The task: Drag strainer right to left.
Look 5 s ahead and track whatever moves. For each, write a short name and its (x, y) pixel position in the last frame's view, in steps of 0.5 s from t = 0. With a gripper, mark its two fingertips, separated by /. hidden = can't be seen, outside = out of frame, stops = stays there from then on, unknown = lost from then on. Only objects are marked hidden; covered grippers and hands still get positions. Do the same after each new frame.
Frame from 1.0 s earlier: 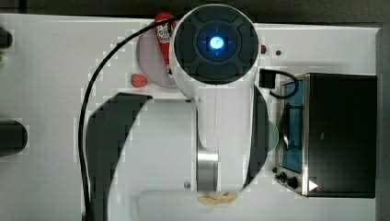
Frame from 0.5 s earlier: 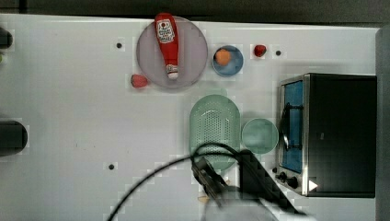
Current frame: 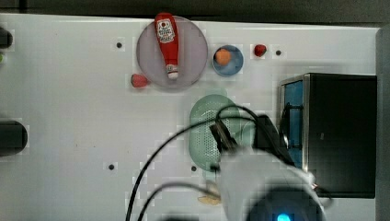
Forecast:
green oval strainer: (214, 133) (214, 133) (214, 133) (200, 136) (196, 136) (176, 136) (148, 139) (126, 140) (111, 135) (98, 132) (85, 131)
gripper: (239, 171)/(221, 134) (214, 165)/(205, 138) (204, 142)/(199, 116) (189, 145)/(187, 121) (181, 148)/(178, 124) (159, 147)/(158, 123) (132, 149)/(131, 125) (112, 144)/(112, 120) (92, 143)/(93, 118) (80, 142)/(81, 117) (69, 141)/(70, 117)

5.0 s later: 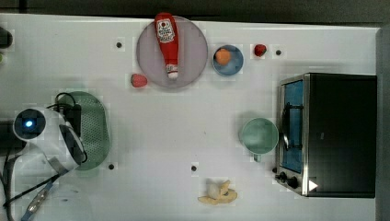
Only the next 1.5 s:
gripper: (67, 142)/(68, 117) (79, 150)/(75, 124) (136, 105)/(118, 72) (291, 122)/(273, 79)

